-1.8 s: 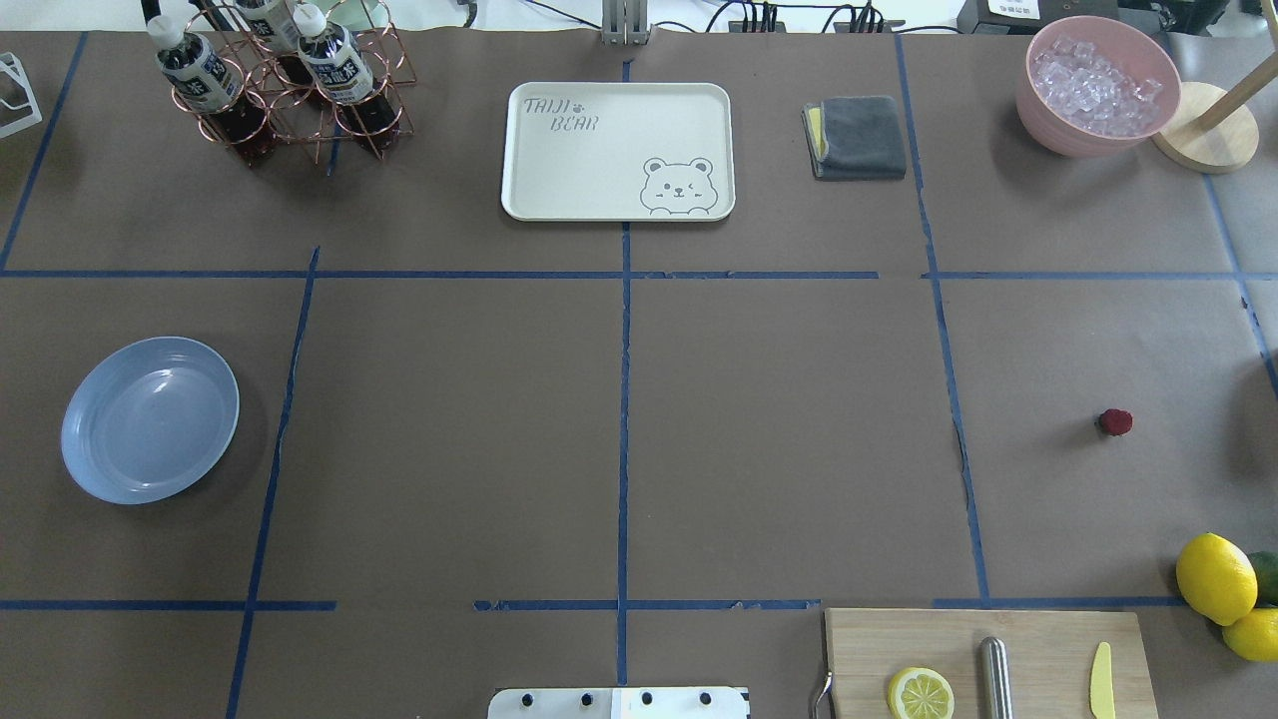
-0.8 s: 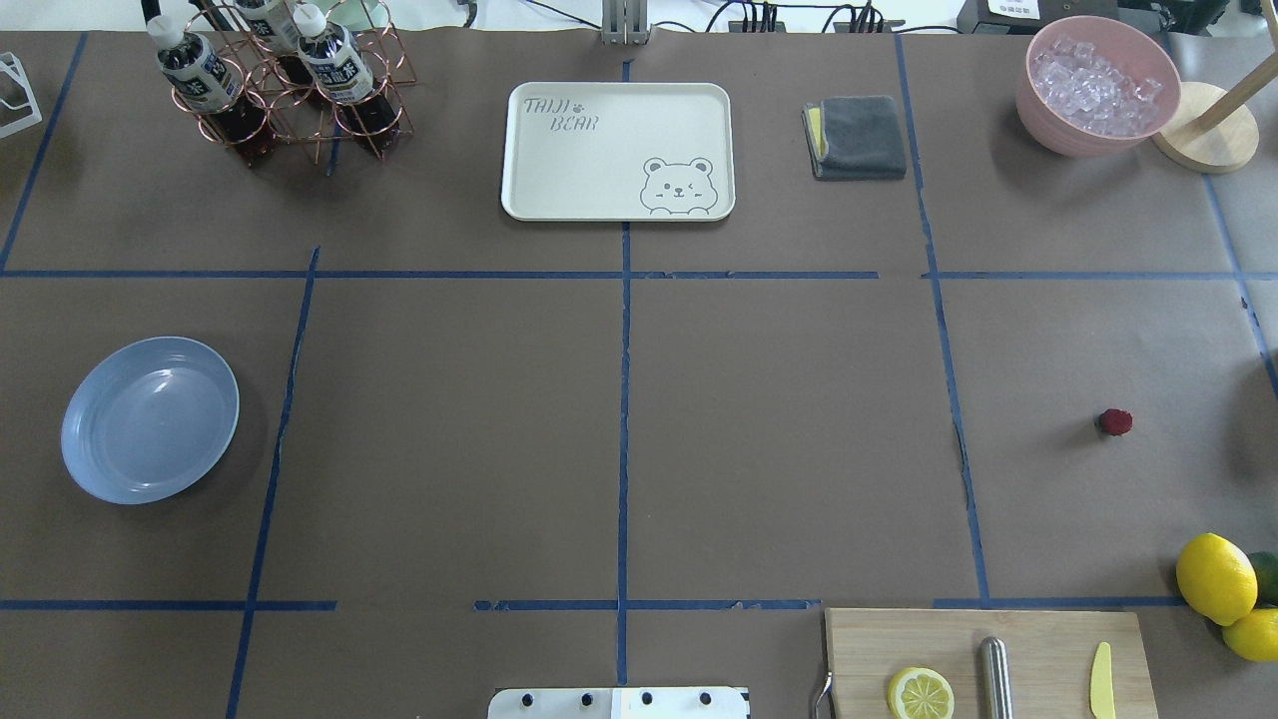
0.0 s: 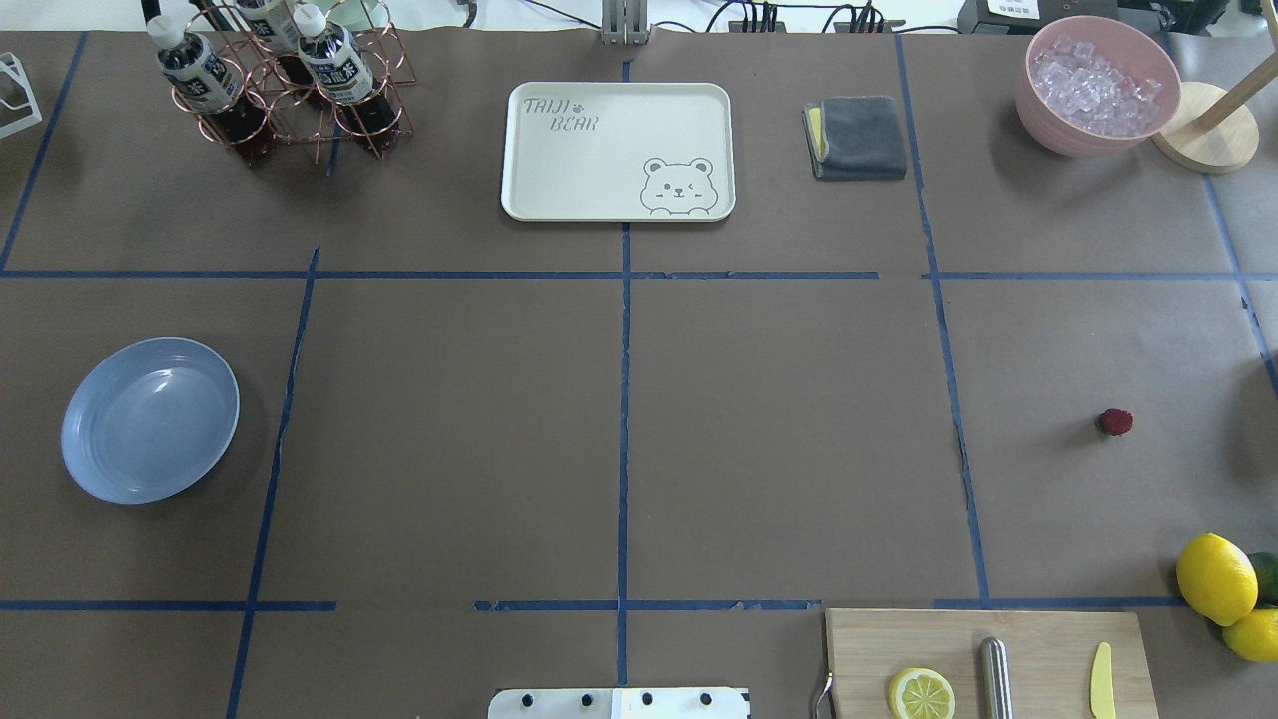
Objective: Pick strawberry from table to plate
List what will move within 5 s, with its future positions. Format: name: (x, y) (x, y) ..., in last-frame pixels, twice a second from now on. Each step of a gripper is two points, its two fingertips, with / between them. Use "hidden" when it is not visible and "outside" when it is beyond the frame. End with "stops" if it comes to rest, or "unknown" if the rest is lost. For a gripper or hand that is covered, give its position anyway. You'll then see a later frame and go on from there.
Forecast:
blue plate: (150, 419) (150, 419) (150, 419) (150, 419) (150, 419) (150, 419) (159, 419) (221, 404) (349, 386) (576, 438) (609, 443)
robot's left gripper: outside (8, 344)/(64, 362) (43, 369)/(98, 388) (62, 387)/(110, 405) (68, 395)/(109, 410) (73, 398)/(111, 412) (95, 403)/(104, 406) (146, 400)/(150, 401) (272, 379)/(275, 378) (498, 444)/(502, 443) (547, 454)/(551, 453)

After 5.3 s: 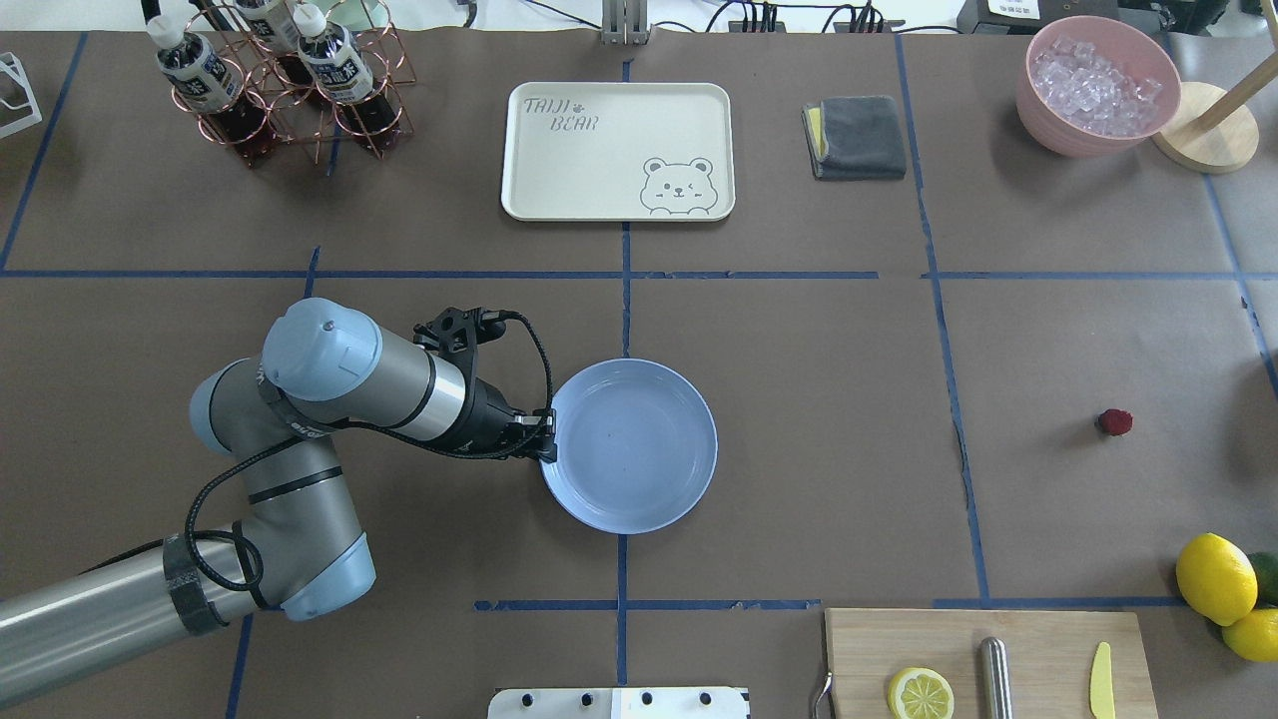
robot's left gripper: (550, 455)/(554, 454) (548, 455)/(552, 455) (531, 444)/(564, 438) (512, 410)/(558, 400) stops
robot's right gripper: outside outside outside (1216, 356)/outside (1126, 390)/(1192, 386) (1100, 412)/(1164, 405) (1085, 422)/(1150, 413) (1078, 421)/(1138, 412) (1078, 422)/(1137, 413) (1082, 424)/(1136, 416) (1089, 420)/(1111, 416)

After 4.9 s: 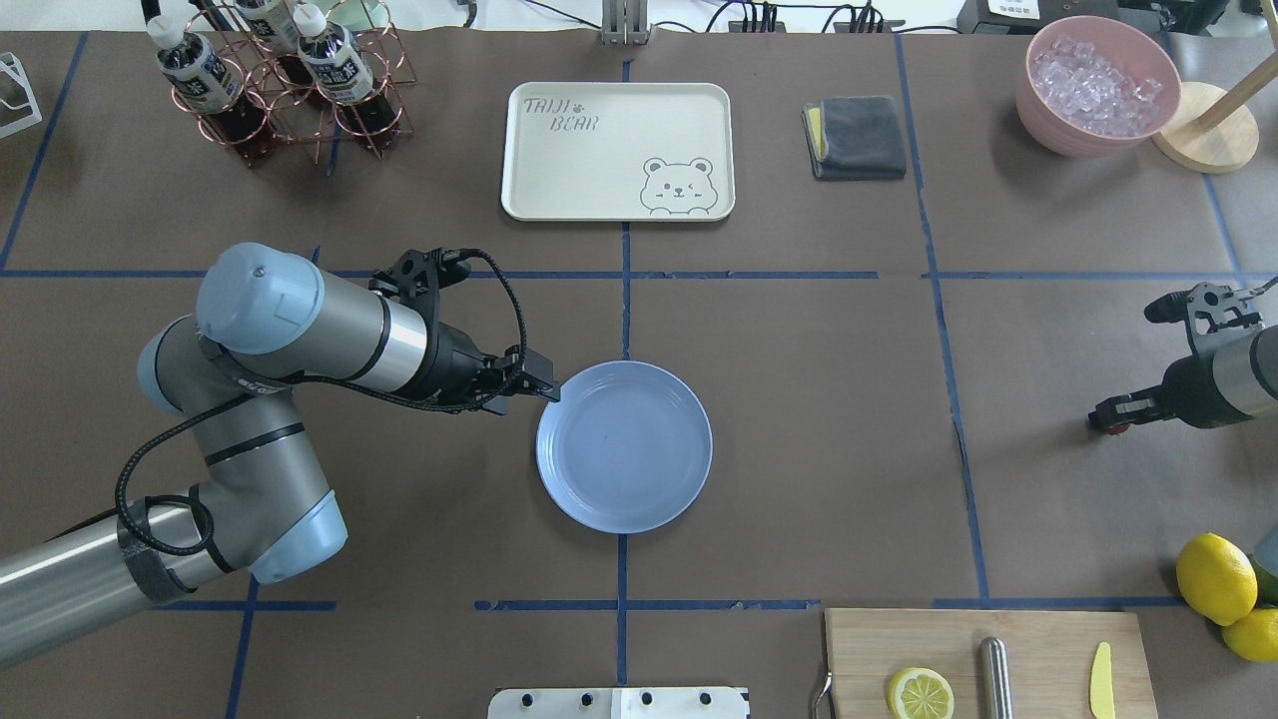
red strawberry: (1116, 421) (1074, 407) (931, 383) hidden hidden hidden hidden hidden hidden (627, 441) (627, 441)
robot's left gripper: (508, 406)/(557, 394) (507, 404)/(556, 392) (445, 387)/(494, 375) (310, 347)/(359, 345) (215, 323)/(276, 327) (201, 320)/(263, 325) (200, 319)/(261, 324) (200, 319)/(261, 324) (200, 319)/(262, 324) (191, 322)/(252, 329) (87, 318)/(148, 343)
robot's right gripper: (1091, 421)/(1114, 418) (1063, 404)/(1086, 402) (896, 378)/(919, 383) (689, 392)/(715, 400) (623, 412)/(649, 419) (614, 428)/(640, 434) (614, 435)/(640, 441) (611, 436)/(638, 442) (586, 430)/(658, 445) (622, 415)/(701, 432) (791, 401)/(875, 411)

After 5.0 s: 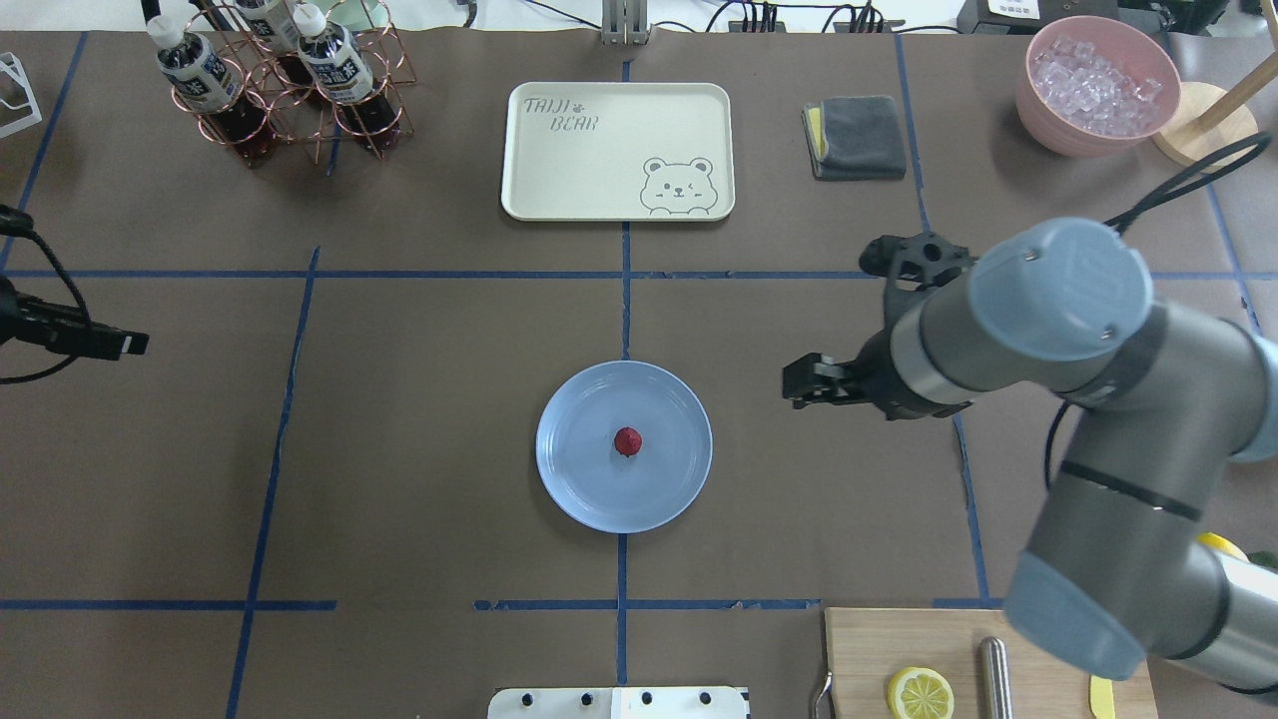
robot's left gripper: (81, 317)/(142, 343) outside outside outside outside outside outside outside outside outside outside
robot's right gripper: (801, 399)/(885, 409) (1080, 358)/(1165, 351) outside outside outside outside outside outside outside outside outside

